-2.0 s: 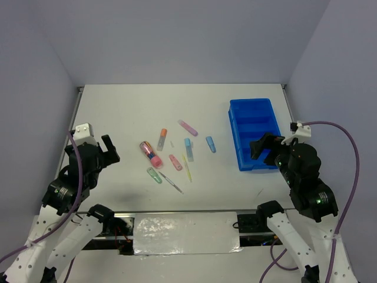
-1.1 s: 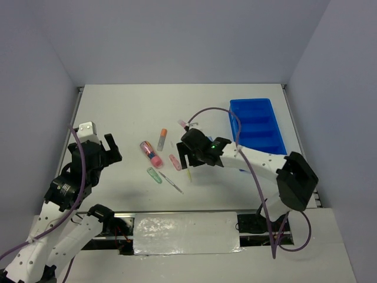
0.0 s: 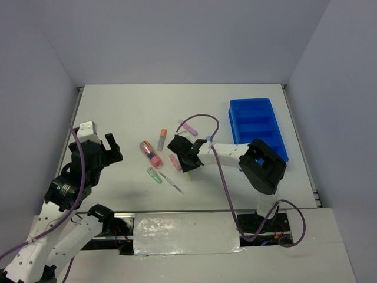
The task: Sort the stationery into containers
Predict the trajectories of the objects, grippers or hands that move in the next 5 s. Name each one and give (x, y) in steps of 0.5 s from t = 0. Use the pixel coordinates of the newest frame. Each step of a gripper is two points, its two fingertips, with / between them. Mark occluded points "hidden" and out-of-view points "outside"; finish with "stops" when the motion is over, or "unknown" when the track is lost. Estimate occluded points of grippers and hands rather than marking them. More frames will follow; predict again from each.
thin yellow pen: (187, 168) (188, 165) (200, 145) (228, 143) (224, 150) (221, 151) (218, 152) (210, 158) (193, 173) (187, 167) (184, 164)
small clear pen cap: hidden hidden (172, 144) (172, 144) (172, 144) (172, 144) (173, 144) (179, 140) (183, 129) (182, 136) (180, 136)
robot's left gripper: (95, 151)/(117, 146) (97, 150)/(119, 146) (142, 131)/(162, 128) (166, 134)/(180, 132) (166, 144)/(178, 142) (167, 145)/(175, 143) (171, 144)/(171, 144) (179, 135)/(179, 134) (182, 130)/(182, 130) (181, 136)/(181, 136) (179, 137)/(179, 137)
robot's right gripper: (186, 169)/(191, 167) (187, 168)/(188, 168) (203, 139)/(204, 138) (228, 144)/(229, 144) (223, 150)/(223, 149) (221, 151)/(221, 151) (218, 151)/(218, 151) (209, 159)/(210, 159) (190, 177)/(191, 176) (186, 167)/(187, 167) (184, 167)/(185, 167)

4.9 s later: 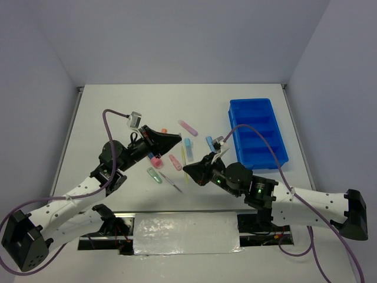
thin yellow pen: (184, 165) (182, 162) (182, 160) (182, 160) (181, 159) (181, 158) (183, 157) (182, 154) (179, 152) (177, 151) (177, 159)
small clear pen cap: (180, 136) (180, 136) (179, 136) (178, 136) (178, 135) (178, 135) (179, 135) (180, 134) (175, 133) (171, 132) (173, 142)
robot's left gripper: (180, 137)/(180, 137) (179, 136)/(179, 136) (179, 136)/(179, 136) (178, 136)/(178, 136) (178, 136)/(178, 136) (177, 135)/(178, 135) (179, 135)/(179, 135) (180, 135)/(180, 135) (178, 134)/(180, 135) (179, 137)/(180, 138) (182, 149)/(182, 150)
robot's right gripper: (184, 167)/(185, 166) (182, 164)/(183, 164) (182, 164)/(183, 163) (182, 164)/(183, 163) (181, 160)/(181, 160) (180, 160)/(180, 159) (183, 158)/(184, 158) (181, 154)/(182, 154) (179, 153)/(180, 152) (177, 151)/(177, 151) (173, 156)/(173, 156)

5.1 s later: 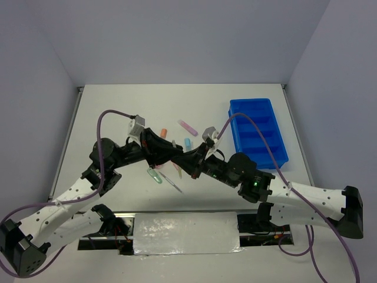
thin yellow pen: (177, 160) (179, 160) (179, 160) (178, 158) (177, 152) (183, 143) (254, 140) (264, 146) hidden hidden hidden
small clear pen cap: (174, 143) (175, 143) (176, 143) (175, 141) (171, 136) (181, 126) (267, 131) hidden hidden hidden hidden
robot's left gripper: (182, 149)/(182, 150) (175, 139)/(180, 151) (173, 136)/(177, 144) (177, 142)/(177, 143) (175, 138)/(175, 139) (169, 135)/(177, 141) (113, 139)/(131, 136) (117, 159)/(136, 161) (117, 158)/(136, 161) (114, 158)/(134, 160) (111, 159)/(132, 158)
robot's right gripper: (173, 156)/(173, 156) (174, 155)/(175, 154) (174, 157)/(174, 156) (174, 156)/(174, 156) (172, 149)/(172, 148) (173, 143)/(174, 143) (256, 133)/(257, 134) (268, 143)/(268, 144) (265, 143)/(270, 152) (252, 125)/(262, 135) (186, 147)/(198, 144)

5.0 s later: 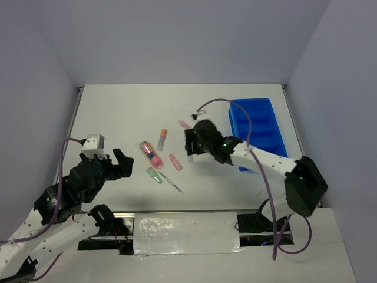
thin dark purple pen: (171, 182) (171, 182) (178, 183) (186, 184) (213, 168) (235, 160) (232, 164) (230, 165) stops
robot's left gripper: (111, 159)/(132, 158) (111, 159)/(132, 158) (111, 159)/(132, 158) (112, 159)/(132, 158) (147, 144)/(167, 144) (194, 135)/(207, 137) (191, 140)/(204, 141) (189, 140)/(201, 141) (188, 144)/(200, 144) (191, 146)/(196, 147) (197, 145)/(197, 145)
robot's right gripper: (186, 147)/(197, 144) (164, 178)/(172, 172) (167, 184)/(171, 180) (175, 185)/(175, 184) (219, 156)/(219, 156) (235, 160)/(235, 160) (232, 164)/(232, 164) (230, 166)/(230, 165) (229, 166)/(230, 166) stops

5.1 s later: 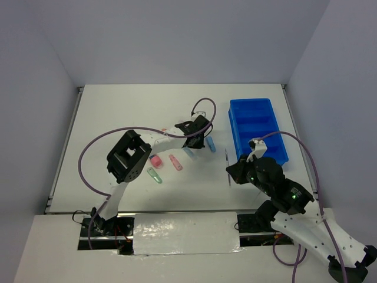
thin dark purple pen: (228, 167) (223, 163) (205, 165) (189, 168) (182, 169) (182, 168) (182, 167) (181, 166) (179, 163) (178, 160) (174, 156)
robot's left gripper: (198, 146)/(198, 146) (194, 134)/(194, 134) (182, 134)/(182, 134) (177, 141)/(177, 142) (177, 142)/(178, 142) (177, 142)/(177, 142) (177, 143)/(177, 143) (177, 142)/(177, 143) (175, 141)/(176, 141) (173, 141)/(174, 141) (172, 139)/(172, 139)
robot's right gripper: (227, 168)/(228, 168) (224, 164)/(224, 164) (188, 177)/(188, 177) (183, 170)/(183, 170) (182, 169)/(182, 168) (182, 167)/(182, 167) (181, 166)/(181, 166) (181, 164)/(182, 164) (178, 161)/(178, 161) (178, 159)/(179, 158) (174, 154)/(174, 154)

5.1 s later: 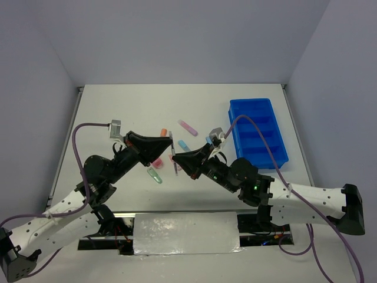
thin dark purple pen: (174, 156) (173, 154) (172, 161) (171, 165) (171, 167) (171, 165) (170, 158) (177, 151) (212, 141) (264, 140) (266, 148)
small clear pen cap: (171, 135) (170, 134) (171, 143) (169, 149) (167, 150) (167, 148) (165, 141) (171, 135) (181, 127) hidden hidden
robot's left gripper: (171, 139)/(171, 140) (173, 142)/(174, 144) (174, 154)/(174, 156) (168, 140)/(173, 155) (167, 138)/(170, 145) (171, 146)/(172, 147) (171, 140)/(172, 141) (171, 140)/(172, 140) (121, 124)/(135, 121) (104, 162)/(125, 160) (96, 165)/(114, 164)
robot's right gripper: (174, 154)/(174, 154) (172, 154)/(173, 154) (163, 161)/(163, 161) (163, 166)/(163, 165) (163, 169)/(164, 167) (163, 167)/(163, 166) (163, 158)/(164, 157) (169, 157)/(170, 156) (210, 129)/(211, 129) (271, 141)/(272, 142) (270, 144)/(270, 145)

